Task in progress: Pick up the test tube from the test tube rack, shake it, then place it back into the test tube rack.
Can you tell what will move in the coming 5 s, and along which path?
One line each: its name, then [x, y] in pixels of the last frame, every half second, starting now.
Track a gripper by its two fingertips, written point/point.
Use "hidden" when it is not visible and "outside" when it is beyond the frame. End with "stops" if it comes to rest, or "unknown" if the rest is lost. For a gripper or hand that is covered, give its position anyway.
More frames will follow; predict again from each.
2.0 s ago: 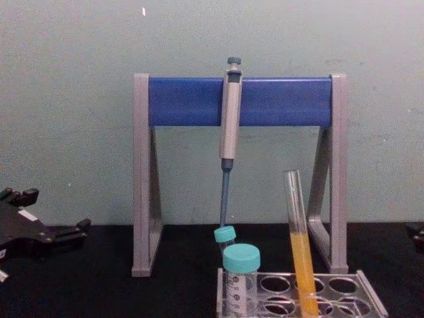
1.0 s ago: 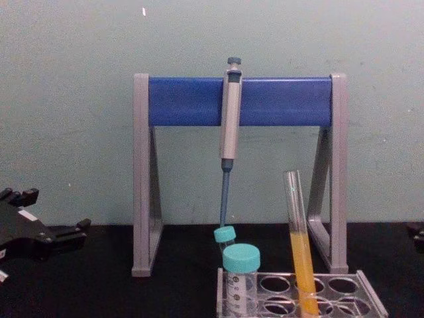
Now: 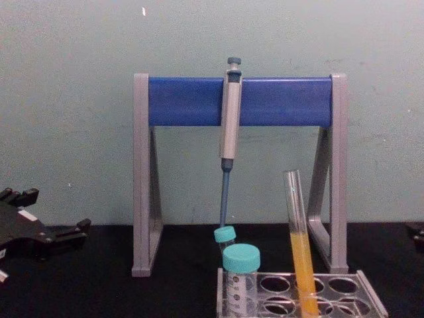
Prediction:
right gripper: [409, 231]/[423, 209] [409, 231]/[423, 209] [405, 230]/[423, 209] [390, 235]/[422, 213] [356, 243]/[404, 220] [319, 245]/[366, 223] [282, 247]/[328, 225] [267, 247]/[312, 226] [268, 246]/[310, 226] [276, 243]/[305, 228] [283, 240]/[299, 231]

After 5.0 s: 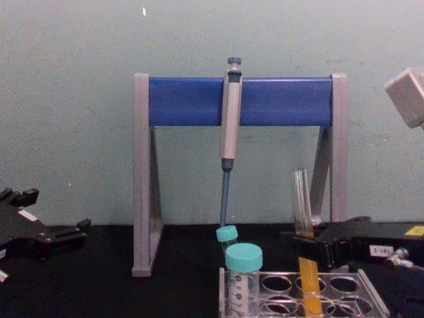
glass test tube with orange liquid: [307, 251] [310, 228] [314, 205] [317, 182] [322, 166] [328, 149] [324, 170] [296, 158] [306, 151] [316, 151] [334, 172]
right gripper: [283, 240]/[299, 231] [286, 218]/[301, 208] [290, 195]/[303, 185] [293, 172]/[305, 162] [299, 156]/[311, 147] [304, 140]/[317, 132] [300, 158]/[313, 149] [272, 148]/[285, 139] [283, 141]/[296, 133] [293, 141]/[306, 134] [308, 161]/[321, 152]

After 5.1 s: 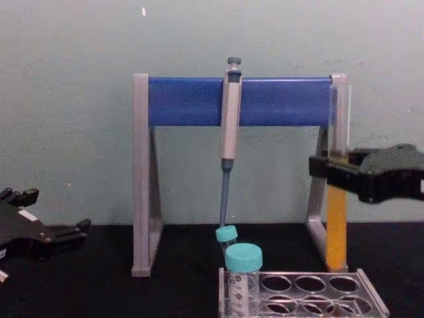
glass test tube with orange liquid: [338, 178] [301, 181] [308, 159] [320, 154] [319, 154] [320, 152] [348, 167] [317, 184] [293, 157] [313, 145] [315, 148]
right gripper: [311, 166]/[325, 157] [275, 171]/[287, 160] [284, 150]/[297, 141] [296, 145]/[308, 137] [295, 146]/[307, 137] [296, 142]/[309, 134] [322, 156]/[335, 147] [290, 172]/[303, 162] [269, 147]/[282, 138] [290, 136]/[303, 129] [291, 138]/[304, 131]

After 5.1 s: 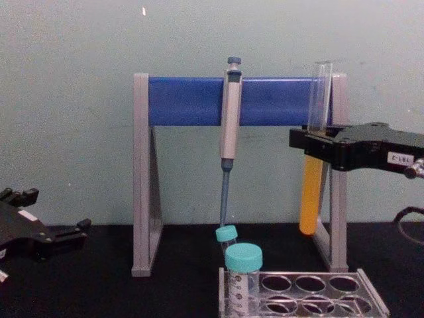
glass test tube with orange liquid: [315, 148] [316, 148] [318, 146] [318, 146] [317, 155] [316, 164] [317, 178] [318, 192] [317, 207] [315, 222] [315, 237]
right gripper: [291, 138]/[304, 131] [292, 138]/[305, 131] [293, 136]/[307, 129] [293, 136]/[307, 129] [292, 145]/[306, 137] [291, 153]/[304, 144] [292, 166]/[305, 157] [293, 181]/[306, 172] [292, 195]/[305, 186] [291, 209]/[303, 200] [291, 224]/[304, 215]

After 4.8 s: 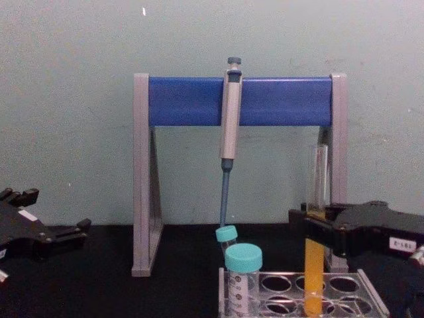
glass test tube with orange liquid: [315, 232] [315, 244] [312, 252] [307, 253] stops
right gripper: [291, 219]/[303, 209] [291, 231]/[304, 223] [288, 241]/[302, 232] [284, 244]/[304, 232] [276, 248]/[310, 229] [272, 250]/[313, 228] [293, 249]/[335, 226] [321, 256]/[364, 232] [343, 270]/[389, 244] [365, 285]/[414, 257] [374, 290]/[423, 262]

